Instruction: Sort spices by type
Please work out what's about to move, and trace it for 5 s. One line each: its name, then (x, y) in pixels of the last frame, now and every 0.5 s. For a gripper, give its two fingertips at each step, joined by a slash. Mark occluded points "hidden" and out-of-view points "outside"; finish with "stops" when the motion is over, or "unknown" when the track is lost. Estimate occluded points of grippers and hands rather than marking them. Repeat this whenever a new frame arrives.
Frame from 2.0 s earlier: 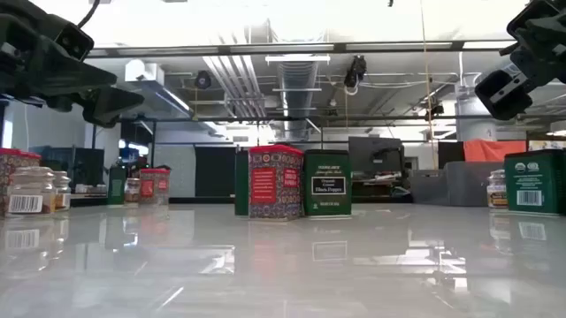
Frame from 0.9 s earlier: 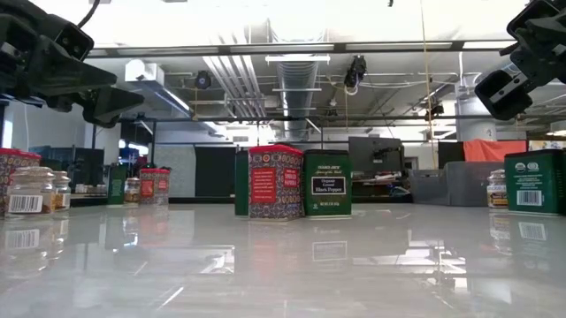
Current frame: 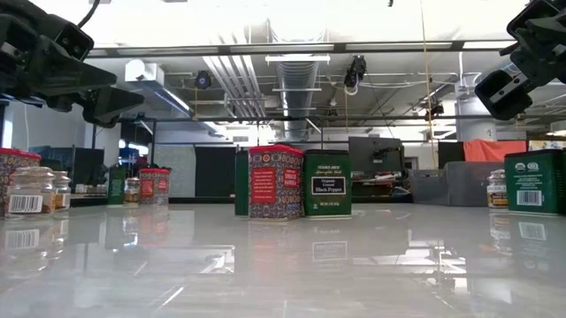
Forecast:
green black pepper tin: (327, 183) (327, 183) (327, 183) (327, 183) (327, 183) (327, 183) (327, 183) (328, 183) (330, 176) (350, 146) (412, 133)
robot's right gripper: (526, 42)/(525, 43) (520, 31)/(519, 32) (451, 56)/(450, 57) (401, 73)/(393, 91) (348, 102)/(335, 113) (329, 153)/(316, 155) (326, 159)/(317, 163) (322, 164)/(317, 167) (324, 167)/(321, 169) (341, 126)/(341, 126) (413, 130)/(422, 128)

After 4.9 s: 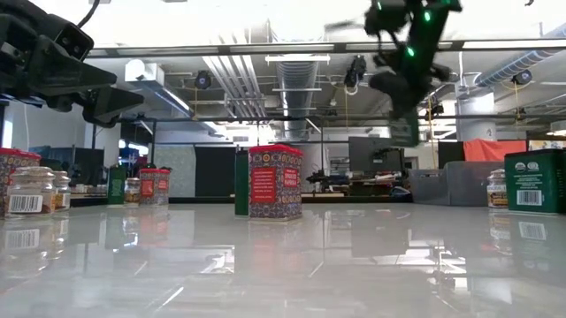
green black pepper tin: (403, 125) (446, 166) (457, 181) stops
green black pepper tin: (537, 182) (537, 182) (537, 182) (537, 182) (537, 182) (537, 182) (537, 182) (536, 182) (535, 182) (533, 182) (483, 150)
robot's right gripper: (398, 121)/(406, 119) (435, 159)/(446, 156) (446, 172)/(458, 170) (443, 174)/(459, 173) (442, 173)/(459, 171) (430, 155)/(448, 153) (434, 120)/(459, 123) (512, 130)/(546, 127) (522, 170)/(555, 164) (516, 170)/(537, 169) (487, 144)/(498, 146)

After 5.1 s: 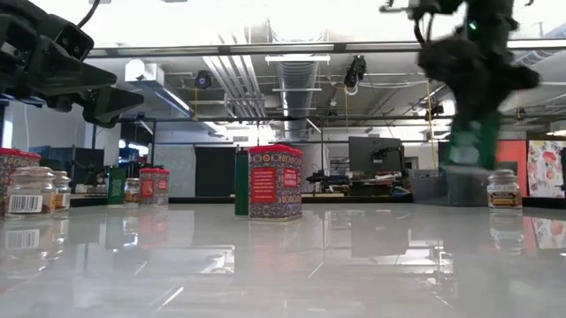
green black pepper tin: (473, 143) (465, 128) (468, 145) (471, 160) (469, 164) (470, 173) (471, 179) stops
robot's right gripper: (463, 128)/(475, 131) (449, 112)/(461, 110) (472, 142)/(484, 139) (464, 150)/(476, 148) (461, 150)/(474, 149) (467, 167)/(480, 164) (468, 172)/(481, 169) (467, 171)/(481, 168) (463, 166)/(482, 163) (467, 151)/(486, 148) (496, 159)/(504, 157)

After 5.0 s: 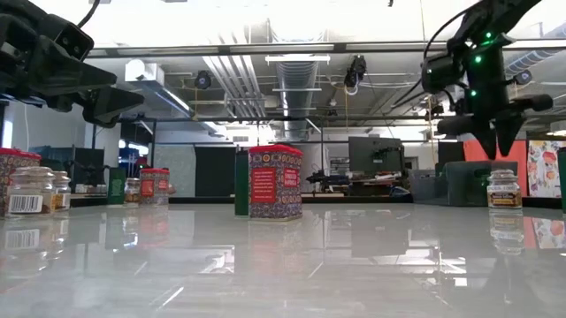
robot's right gripper: (496, 159)/(504, 157) (491, 161)/(493, 160) (492, 165)/(493, 165) (488, 166)/(490, 165) (480, 165)/(481, 165) (469, 146)/(470, 146) (470, 156)/(471, 156) (473, 157)/(475, 157) (480, 162)/(481, 162) stops

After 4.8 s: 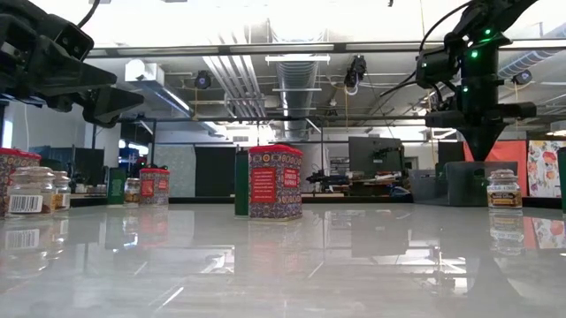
green black pepper tin: (563, 180) (563, 180) (563, 180) (563, 180) (563, 180) (563, 180) (562, 174) (527, 131) (481, 121) (478, 132) (485, 149)
robot's right gripper: (480, 161)/(481, 160) (483, 159)/(485, 159) (477, 111)/(479, 111) outside/(558, 103) outside outside outside (544, 105)/(535, 106) (470, 108)/(477, 104) (483, 117)/(493, 112) (491, 134)/(503, 130)

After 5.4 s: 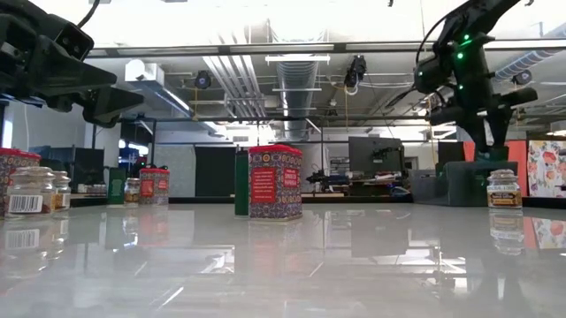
green black pepper tin: (490, 167) (490, 172) (491, 177) (491, 181) stops
red patterned smoked paprika tin: (275, 183) (275, 183) (275, 183) (275, 183) (275, 183) (275, 183) (275, 183) (275, 183) (275, 183) (280, 182) (287, 181)
robot's right gripper: (486, 151)/(498, 148) (488, 161)/(500, 158) (487, 163)/(500, 159) (488, 165)/(501, 161) (487, 166)/(504, 160) (479, 156)/(496, 152) (397, 129)/(409, 130) (313, 120)/(325, 125) (256, 129)/(273, 130) (289, 151)/(302, 148) (284, 112)/(294, 119)

